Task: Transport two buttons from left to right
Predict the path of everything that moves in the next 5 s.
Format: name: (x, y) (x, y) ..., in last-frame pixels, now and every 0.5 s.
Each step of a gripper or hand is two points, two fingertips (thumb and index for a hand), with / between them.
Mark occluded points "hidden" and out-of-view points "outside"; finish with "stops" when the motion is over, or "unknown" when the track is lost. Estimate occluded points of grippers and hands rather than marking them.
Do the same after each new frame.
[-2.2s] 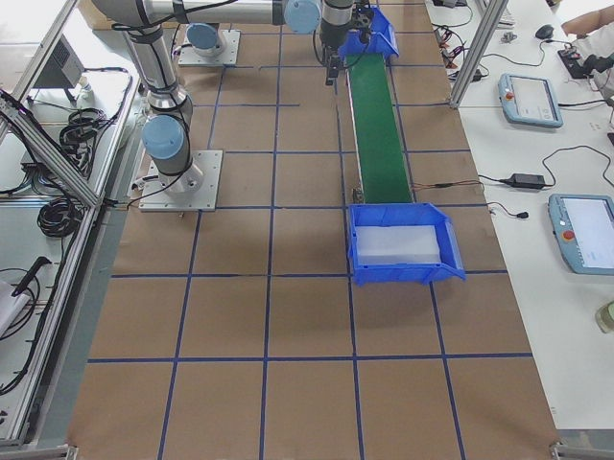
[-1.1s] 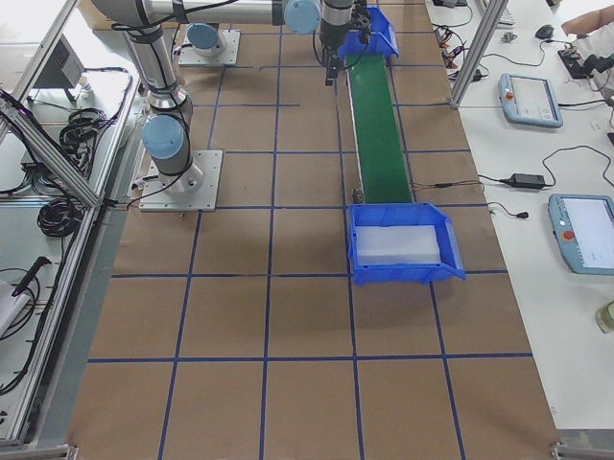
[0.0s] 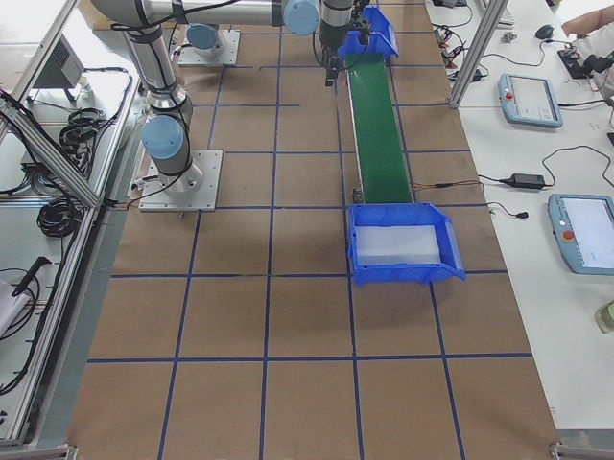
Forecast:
yellow-capped push button: hidden hidden (360, 46) (362, 60) (363, 66) (363, 68) (364, 71) (365, 73) (365, 75) stops
right gripper: (359, 21)/(359, 16) (361, 36)/(361, 30) (363, 50)/(363, 44) (366, 63)/(366, 58) (366, 52)/(366, 46) (364, 31)/(364, 25) (365, 17)/(365, 11) (370, 21)/(370, 14) (371, 31)/(371, 24) (371, 28)/(371, 22) (370, 21)/(370, 15)
person's hand: outside outside (576, 35)/(568, 35) (587, 26)/(582, 29) (590, 24)/(585, 28) stops

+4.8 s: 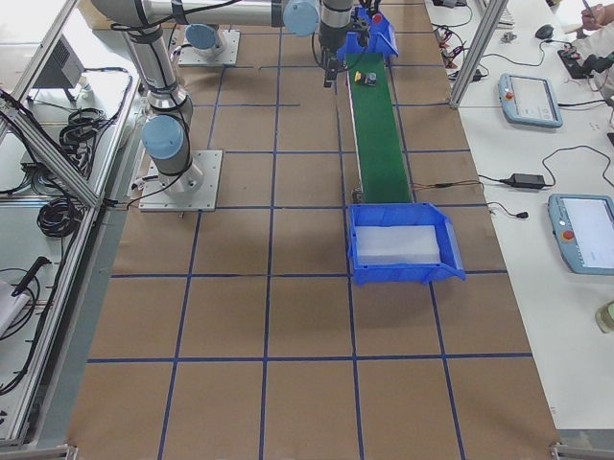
yellow-capped push button: (366, 79) (366, 80) (366, 82) (366, 84) (367, 87) (367, 89) (367, 91) (368, 93) (368, 95) stops
red-capped push button: (372, 18) (370, 19) (369, 27) (367, 46) (366, 63) (366, 64) (366, 66) (367, 68) (367, 70) stops
right gripper: (371, 20)/(371, 14) (368, 22)/(368, 16) (366, 27)/(366, 21) (365, 39)/(365, 32) (365, 49)/(365, 41) outside outside outside outside outside outside
person's hand: (589, 20)/(584, 26) (589, 20)/(584, 25) (589, 21)/(584, 25) (590, 23)/(584, 27) (590, 25)/(585, 28) (592, 29)/(586, 30) (593, 33)/(588, 32) stops

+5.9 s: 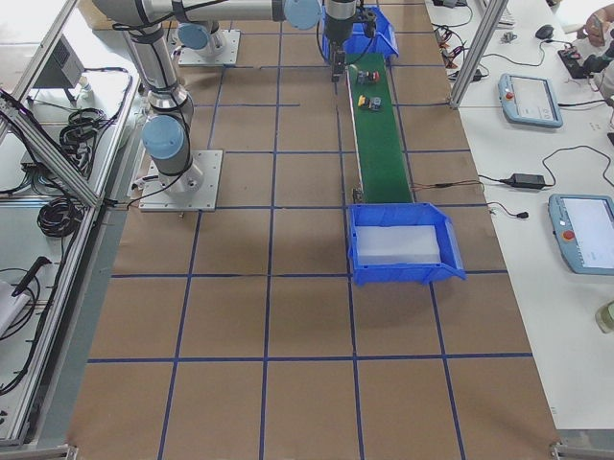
yellow-capped push button: (369, 103) (370, 105) (370, 107) (371, 110) (372, 112) (372, 115) (373, 117) (374, 119) (376, 120) (379, 122) (384, 138)
left gripper: (335, 81)/(337, 74) (350, 94)/(352, 86) (365, 109)/(366, 100) (374, 118)/(374, 109) (376, 123)/(376, 113) (378, 127)/(377, 116) (378, 129)/(378, 118) (379, 130)/(378, 120) (382, 130)/(381, 121) (384, 129)/(383, 121) (390, 144)/(389, 137)

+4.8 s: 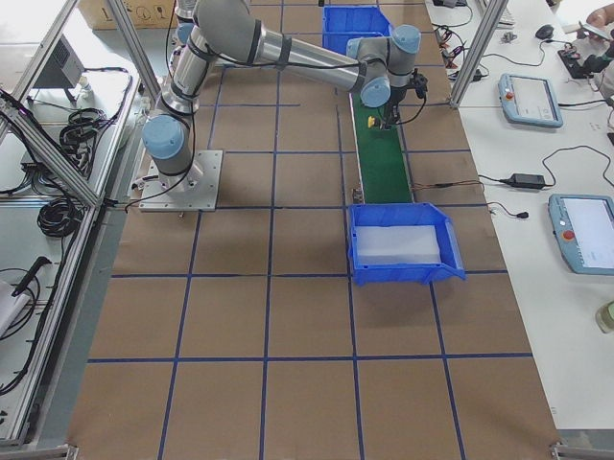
yellow-capped push button: (380, 123) (389, 158) (397, 193) (404, 221) (403, 230) (402, 239) (402, 245) stops
red-capped push button: hidden hidden hidden (373, 106) (374, 109) (374, 111) (374, 114) (375, 116) (375, 119) (376, 122) (377, 124)
left gripper: (386, 128)/(385, 122) (396, 164)/(395, 157) (405, 200)/(404, 192) (413, 227)/(412, 217) (416, 229)/(413, 216) (418, 231)/(414, 215) (418, 220)/(414, 203) (409, 174)/(407, 159) (401, 142)/(399, 129) (392, 139)/(391, 126) (384, 135)/(383, 123)

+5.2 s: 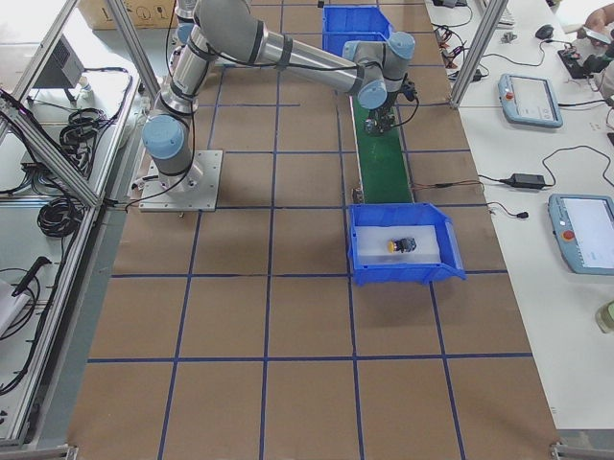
red-capped push button: (377, 126) (377, 128) (386, 151) (399, 185) (413, 219) (415, 236) (415, 250) (415, 263) hidden hidden hidden
left gripper: (381, 133)/(380, 122) (380, 133)/(379, 125) (388, 155)/(387, 148) (402, 190)/(401, 183) (415, 225)/(414, 217) (418, 237)/(416, 227) (419, 247)/(417, 235) (419, 247)/(415, 232) (414, 202)/(404, 180) (392, 143)/(380, 120) (372, 104)/(360, 82)
person's hand: (593, 30)/(584, 27) (594, 34)/(586, 30) (595, 36)/(587, 31) (595, 36)/(587, 31) (595, 36)/(587, 31) (595, 36)/(587, 31) (595, 36)/(587, 31) (595, 36)/(587, 31) (595, 36)/(587, 31) (597, 39)/(589, 32) (599, 41)/(590, 34)

